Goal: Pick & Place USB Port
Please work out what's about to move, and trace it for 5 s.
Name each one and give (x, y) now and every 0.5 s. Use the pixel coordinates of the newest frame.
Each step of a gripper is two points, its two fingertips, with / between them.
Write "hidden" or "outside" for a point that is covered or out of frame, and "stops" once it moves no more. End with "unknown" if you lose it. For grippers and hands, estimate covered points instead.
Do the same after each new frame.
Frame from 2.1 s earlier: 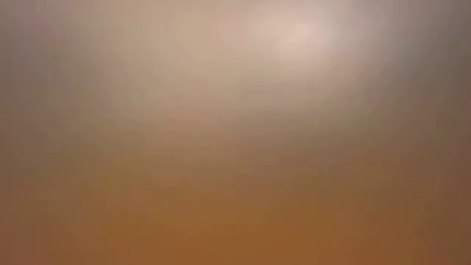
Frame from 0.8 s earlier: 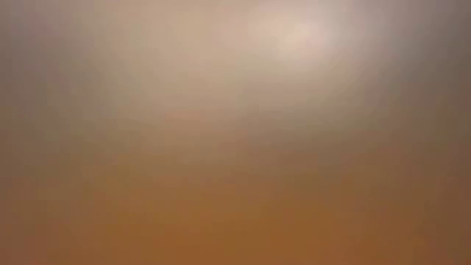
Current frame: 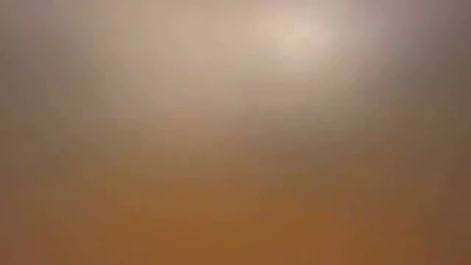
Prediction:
robot's left gripper: (113, 55)/(112, 54) (113, 55)/(112, 54) (113, 55)/(112, 54) (113, 55)/(112, 54) (113, 55)/(112, 54) (113, 55)/(112, 54) (113, 55)/(112, 54) (113, 55)/(112, 54) (113, 50)/(111, 49) outside (147, 42)/(147, 42)
robot's right gripper: (359, 57)/(359, 57) (359, 57)/(359, 57) (359, 57)/(359, 57) (359, 57)/(359, 57) (359, 57)/(359, 57) outside outside (364, 6)/(364, 6) (357, 25)/(357, 25) (354, 28)/(354, 28) (344, 54)/(344, 56)

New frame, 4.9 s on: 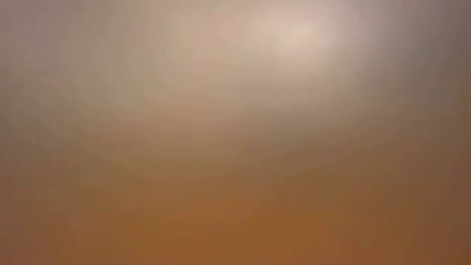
robot's left gripper: (142, 19)/(142, 18) (155, 65)/(155, 65) (150, 76)/(150, 75) (147, 79)/(147, 78) (145, 77)/(145, 77) (145, 77)/(145, 77) (145, 77)/(145, 77) (142, 81)/(142, 80) (141, 81)/(141, 81) (146, 78)/(146, 77) (146, 79)/(146, 78)
robot's right gripper: (348, 46)/(348, 46) (316, 69)/(322, 76) (273, 104)/(284, 105) (262, 127)/(272, 125) (268, 155)/(278, 152) (272, 167)/(280, 163) (275, 162)/(276, 162) (251, 89)/(252, 89) (272, 1)/(271, 3) (220, 20)/(220, 24) (238, 57)/(238, 61)

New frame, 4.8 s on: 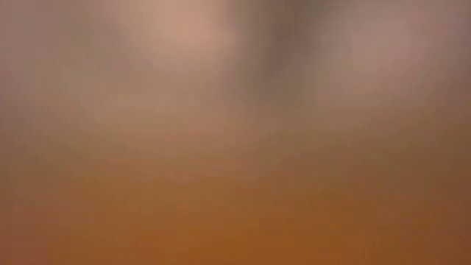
robot's left gripper: (146, 79)/(146, 78) (144, 81)/(144, 80) (143, 81)/(143, 81) (143, 81)/(143, 80) (139, 87)/(140, 86) (152, 112)/(153, 112) (158, 137)/(162, 138) (163, 161)/(170, 163) (168, 163)/(170, 164) (143, 131)/(143, 131) (73, 65)/(73, 65)
robot's right gripper: (228, 42)/(228, 46) (238, 57)/(238, 70) (201, 17)/(203, 48) (192, 18)/(198, 30) (253, 87)/(261, 85) (243, 100)/(250, 99) (243, 100)/(250, 100) (242, 101)/(249, 101) (242, 100)/(249, 100) (242, 101)/(249, 101) (243, 104)/(250, 103)

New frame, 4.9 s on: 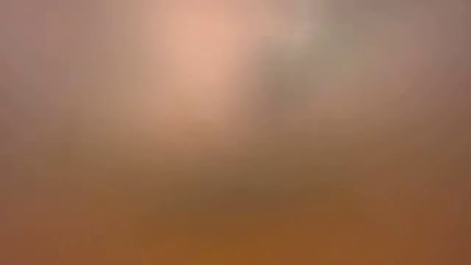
robot's left gripper: (91, 77)/(91, 77) outside outside outside outside outside outside outside (48, 68)/(50, 65) (82, 72)/(86, 73) (101, 91)/(104, 91)
robot's right gripper: (243, 103)/(250, 102) (244, 108)/(251, 107) (237, 106)/(244, 106) (237, 106)/(243, 106) (238, 109)/(244, 109) (237, 108)/(243, 108) (236, 107)/(243, 107) (236, 107)/(243, 107) (234, 105)/(240, 106) (233, 102)/(239, 103) (233, 102)/(239, 103)

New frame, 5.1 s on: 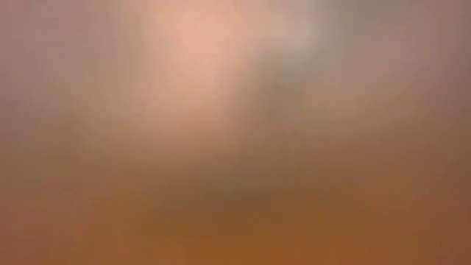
robot's left gripper: (102, 98)/(105, 99) (90, 146)/(91, 146) (97, 148)/(100, 149) (87, 168)/(90, 170) (103, 166)/(105, 167) (129, 137)/(130, 137) (101, 104)/(102, 102) outside outside outside outside

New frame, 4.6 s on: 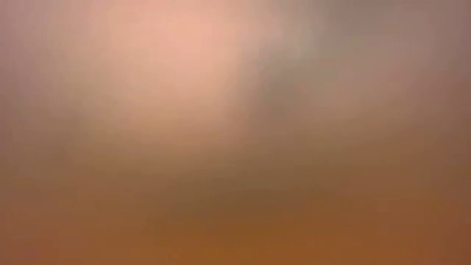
robot's left gripper: outside outside outside outside outside (124, 49)/(125, 38) (136, 57)/(138, 52) (135, 66)/(136, 62) (132, 65)/(134, 60) (132, 65)/(134, 60) (135, 62)/(138, 58)
robot's right gripper: (236, 106)/(242, 107) (236, 106)/(242, 107) (235, 105)/(241, 106) (235, 105)/(241, 106) (235, 105)/(241, 105) (250, 121)/(251, 123) (273, 134)/(271, 135) (271, 134)/(269, 132) (277, 141)/(275, 138) (287, 170)/(284, 167) (267, 146)/(267, 145)

